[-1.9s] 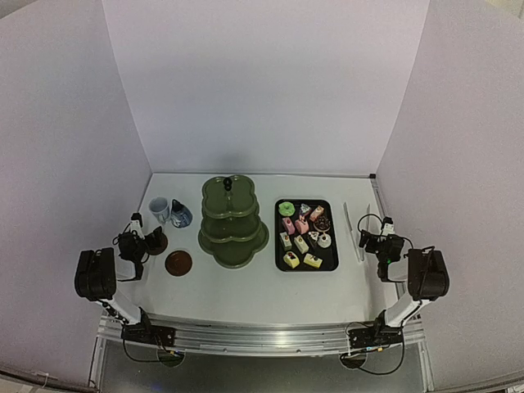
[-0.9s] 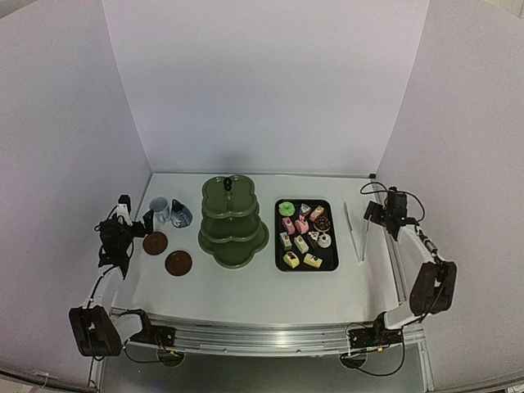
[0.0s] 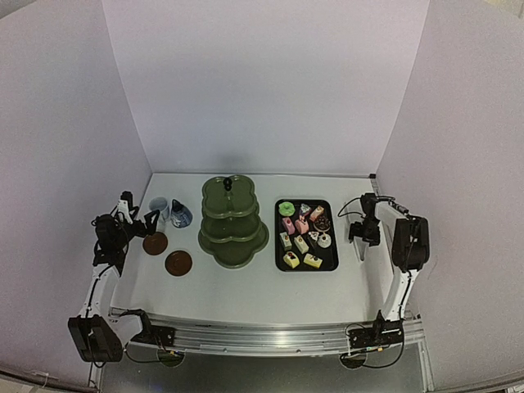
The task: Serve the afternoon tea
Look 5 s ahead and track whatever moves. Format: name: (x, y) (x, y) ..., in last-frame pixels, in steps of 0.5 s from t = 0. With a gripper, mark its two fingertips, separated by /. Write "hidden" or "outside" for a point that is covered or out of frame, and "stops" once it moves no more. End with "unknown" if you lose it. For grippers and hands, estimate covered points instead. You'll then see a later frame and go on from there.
white-handled metal tongs: (358, 232) (357, 221) (357, 210) (356, 200) (346, 208) (334, 221) (321, 233) (315, 234) (309, 234) (307, 231) (308, 228)
left gripper: (138, 207)/(159, 210) (138, 206)/(159, 209) (138, 204)/(159, 208) (138, 203)/(160, 207) (179, 209)/(195, 208) (231, 217)/(243, 209) (284, 226)/(290, 210) (290, 229)/(296, 214) (293, 231)/(299, 217) stops
right gripper: (350, 242)/(370, 246) (350, 230)/(368, 234) (350, 219)/(365, 222) (350, 207)/(363, 210) (340, 216)/(353, 219) (328, 230)/(342, 231) (317, 244)/(331, 243) (311, 243)/(326, 241) (305, 242)/(320, 238) (302, 238)/(318, 233) (303, 236)/(318, 230)

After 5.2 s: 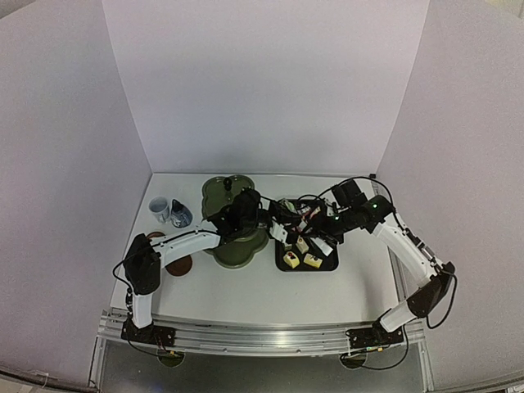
white-handled metal tongs: (308, 228) (309, 226) (309, 225) (311, 227) (327, 231) (338, 236) (332, 238) (325, 235) (322, 236) (322, 234) (314, 224)
salmon-pink roll cake: (301, 225) (301, 225) (301, 225) (301, 225) (301, 225) (301, 225) (301, 225) (301, 225) (302, 225) (303, 223) (293, 211)
left gripper: (297, 230)/(302, 217) (298, 228)/(303, 215) (298, 228)/(303, 215) (296, 226)/(301, 212) (284, 215)/(292, 198) (240, 166)/(253, 183) (175, 161)/(191, 172) (158, 187)/(171, 188) (158, 190)/(171, 190) (159, 193)/(172, 194) (161, 201)/(175, 200)
right gripper: (303, 235)/(318, 229) (305, 234)/(318, 227) (305, 234)/(318, 227) (308, 237)/(322, 229) (326, 244)/(339, 237) (337, 250)/(350, 243) (334, 251)/(345, 242) (325, 247)/(337, 238) (321, 245)/(333, 238) (321, 243)/(332, 237) (315, 237)/(326, 229)

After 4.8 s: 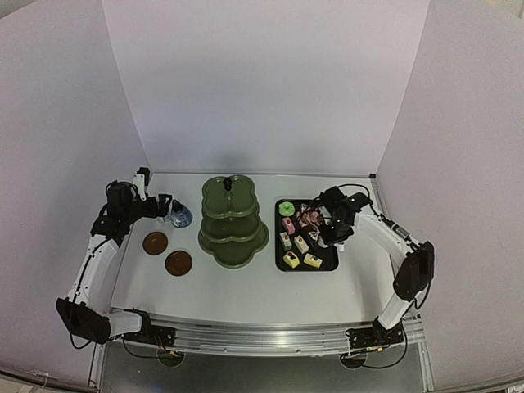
white-handled metal tongs: (323, 230) (300, 216) (283, 218) (278, 227) (272, 233) (268, 237) (267, 237) (277, 236) (293, 242) (304, 250) (305, 253)
salmon-pink roll cake: (304, 219) (276, 200) (259, 201) hidden hidden hidden hidden hidden hidden hidden hidden
left gripper: (159, 195)/(172, 196) (165, 210)/(180, 207) (178, 226)/(193, 245) (190, 228)/(199, 247) (196, 228)/(203, 246) stops
right gripper: (323, 242)/(334, 234) (304, 230)/(314, 222) (288, 231)/(297, 223) (283, 238)/(291, 230) (276, 244)/(285, 235) (272, 248)/(281, 239) (271, 248)/(281, 238) (279, 248)/(290, 238) (294, 253)/(305, 244) (305, 260)/(316, 250) (307, 262)/(317, 254)

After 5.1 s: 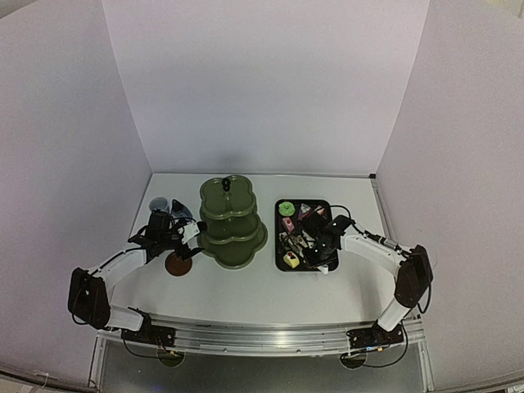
white-handled metal tongs: (305, 253) (303, 242) (285, 240) (277, 241) (273, 243) (283, 238) (300, 242) (306, 240) (304, 242) (301, 244) (294, 262)
pale green rectangular cake: (286, 241) (285, 228) (264, 226) (256, 228) (254, 233) stops
pink rectangular cake: (288, 225) (288, 225) (288, 225) hidden hidden (288, 225) (288, 225) (288, 225) (286, 224) (279, 222) (267, 243)
left gripper: (197, 232)/(205, 248) (197, 232)/(205, 248) (197, 230)/(205, 247) (197, 230)/(205, 246) (197, 232)/(205, 247) (197, 232)/(205, 247) (197, 232)/(205, 247) (197, 232)/(205, 247) (193, 234)/(201, 247) (183, 241)/(194, 245) (179, 243)/(192, 244)
right gripper: (306, 262)/(316, 255) (305, 252)/(315, 244) (290, 250)/(299, 242) (281, 250)/(290, 242) (277, 253)/(287, 244) (285, 249)/(296, 240) (302, 251)/(314, 242) (307, 251)/(318, 242) (306, 253)/(316, 244) (304, 256)/(314, 247) (300, 274)/(309, 265)

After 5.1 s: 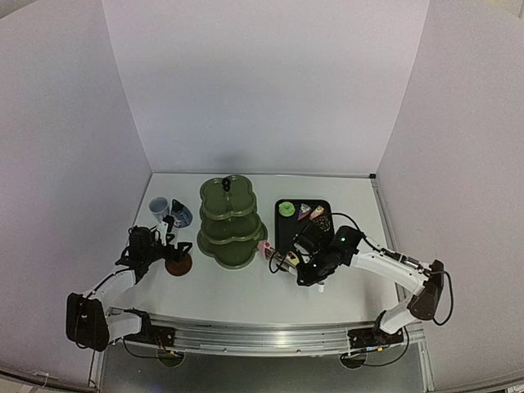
white-handled metal tongs: (292, 267) (276, 263) (265, 258) (262, 256) (268, 257) (280, 257) (310, 236) (311, 229) (310, 228) (308, 228) (311, 218)
pink rectangular cake: (264, 249) (250, 247) (243, 244) stops
right gripper: (299, 279)/(308, 269) (281, 273)/(289, 264) (270, 268)/(278, 259) (265, 265)/(273, 257) (270, 267)/(280, 257) (282, 268)/(292, 257) (308, 248)/(322, 242) (305, 240)/(320, 237) (303, 239)/(318, 236) (302, 237)/(316, 236) (306, 231)/(319, 229)

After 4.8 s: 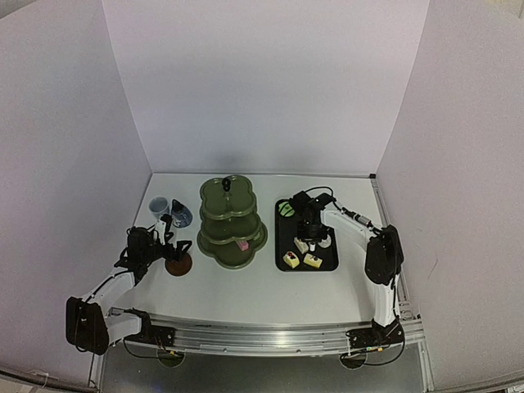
white-handled metal tongs: (308, 228) (316, 200) (246, 211) (238, 268) (249, 270) (252, 265) (252, 265) (262, 264) (289, 262) (303, 263) (315, 264)
pink triangular cake slice: hidden (309, 169) (209, 185) (197, 257) (216, 257) (227, 250) stops
left gripper: (178, 242)/(192, 242) (178, 242)/(192, 242) (173, 239)/(187, 238) (167, 237)/(181, 235) stops
right gripper: (303, 237)/(315, 236) (313, 217)/(326, 214) (262, 232)/(270, 223) (256, 280)/(259, 269) (259, 281)/(265, 271) (257, 275)/(264, 266) (256, 274)/(264, 264) (266, 274)/(275, 263) (294, 273)/(302, 261) (306, 273)/(314, 261) (317, 273)/(324, 261)

